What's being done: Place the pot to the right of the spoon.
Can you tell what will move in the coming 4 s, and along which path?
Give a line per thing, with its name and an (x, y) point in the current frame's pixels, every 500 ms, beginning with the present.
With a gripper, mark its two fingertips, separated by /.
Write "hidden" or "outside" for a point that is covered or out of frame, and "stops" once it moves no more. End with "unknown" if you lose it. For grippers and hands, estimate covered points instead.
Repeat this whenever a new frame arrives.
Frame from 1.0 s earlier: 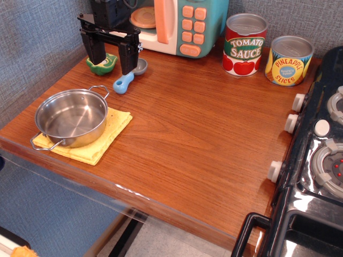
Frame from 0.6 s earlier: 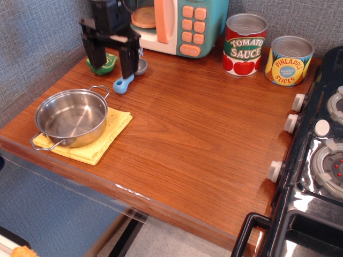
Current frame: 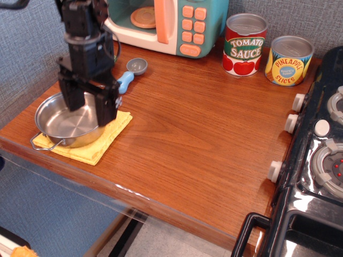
steel pot: (72, 118) (72, 118) (72, 118) (84, 108) (103, 99) (133, 93) (164, 87) (174, 86) (173, 86)
black robot gripper: (76, 109)/(106, 124) (81, 124)/(112, 139) (93, 129)/(107, 139) (103, 116)/(115, 125) (122, 106)/(132, 114) (152, 101)/(162, 108) (183, 96)/(192, 102) (189, 90)/(202, 96) (167, 56)/(200, 66)

